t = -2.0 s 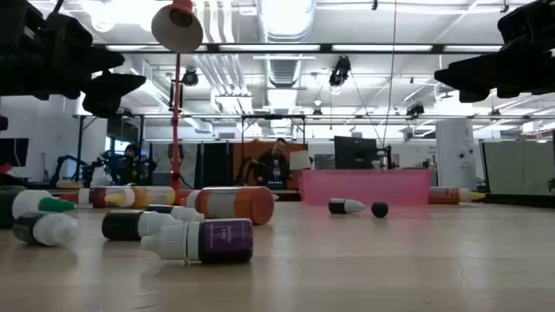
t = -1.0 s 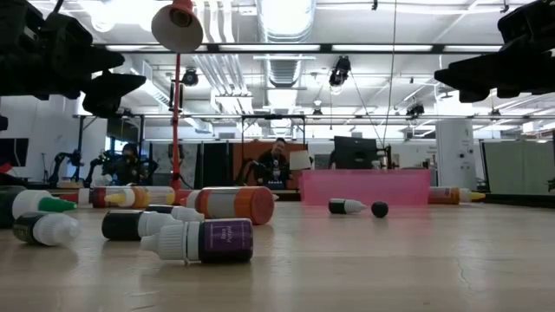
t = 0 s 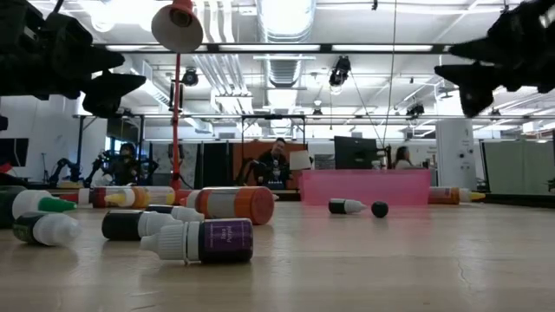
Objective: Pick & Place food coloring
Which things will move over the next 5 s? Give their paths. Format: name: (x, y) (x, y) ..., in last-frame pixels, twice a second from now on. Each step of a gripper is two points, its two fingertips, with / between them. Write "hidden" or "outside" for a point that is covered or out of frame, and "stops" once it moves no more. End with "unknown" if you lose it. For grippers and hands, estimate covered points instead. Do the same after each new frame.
orange bottle with yellow cap: (454, 196) (454, 196) (454, 196) (454, 196) (454, 196) (454, 196) (454, 196) (454, 196) (453, 196) (447, 196) (458, 181)
robot's right gripper: (447, 51)/(435, 70) (434, 41)/(428, 64) (421, 11)/(418, 31) (408, 70)/(420, 79) (410, 98)/(425, 103) (450, 131)/(459, 128) (463, 162)/(470, 159) (463, 184)/(468, 180) (466, 200)/(470, 196) (461, 203)/(463, 199) (485, 182)/(487, 179)

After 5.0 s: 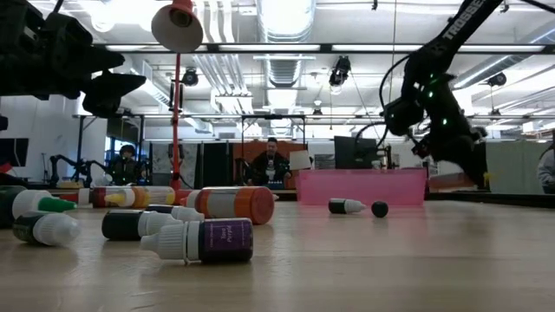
orange bottle with yellow cap: (458, 181) (485, 151) (534, 134) hidden hidden hidden hidden hidden hidden hidden hidden
robot's right gripper: (485, 182)/(487, 179) (512, 136)/(523, 137) outside outside outside outside outside outside outside (547, 159)/outside outside

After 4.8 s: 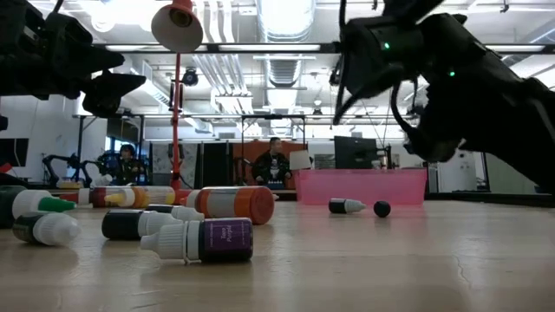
orange bottle with yellow cap: hidden (552, 209) (550, 211) (474, 177) (402, 139) (370, 122) (388, 141) (398, 161) (404, 172) stops
robot's right gripper: outside outside outside (536, 207)/(551, 208) (353, 97)/(363, 101) (359, 108)/(368, 108) (376, 131)/(386, 132) (394, 149)/(404, 149) (395, 156)/(407, 155) (395, 154)/(411, 153) (394, 141)/(410, 145)

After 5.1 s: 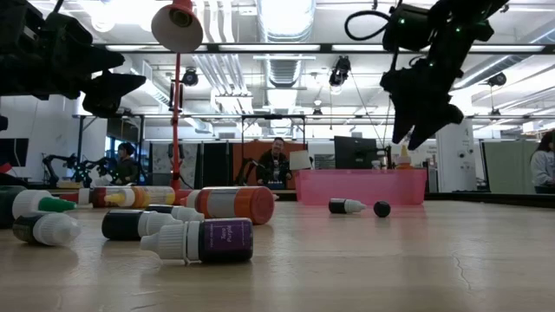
robot's left gripper: (142, 90)/(128, 74) (142, 90)/(128, 74) (142, 90)/(128, 74) (142, 90)/(128, 74) (144, 61)/(133, 30) (147, 52)/(139, 22) (148, 53)/(140, 24) (149, 63)/(143, 33) (150, 70)/(145, 41) stops
robot's right gripper: (396, 144)/(410, 151) (409, 152)/(410, 158) (406, 126)/(377, 129) (370, 143)/(355, 147) (363, 138)/(353, 145) (352, 133)/(351, 144) (352, 133)/(351, 145) (362, 138)/(347, 143) (399, 182)/(368, 181) (403, 207)/(370, 202) (395, 208)/(377, 206)

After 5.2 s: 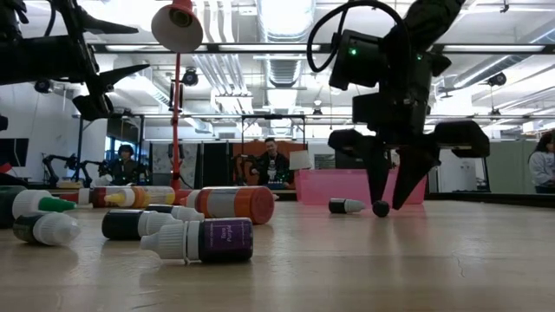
small dropper bottle with grey label: (381, 209) (379, 208) (375, 204) (377, 192) (381, 178) (389, 173) (351, 145) hidden hidden hidden hidden
robot's right gripper: (395, 209)/(378, 207) (395, 215)/(382, 213) (386, 210)/(381, 209) (411, 193)/(407, 194) (397, 178)/(396, 179) (408, 171)/(408, 174) (358, 145)/(361, 147) (377, 137)/(381, 139) (494, 126)/(500, 127) outside outside

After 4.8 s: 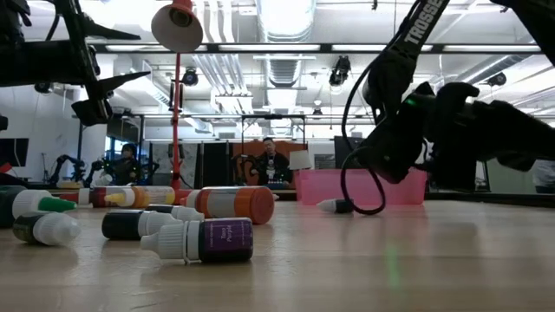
robot's right gripper: outside outside outside (548, 153)/outside (538, 129)/(526, 137) outside/(540, 148) outside/(553, 172) outside outside outside outside

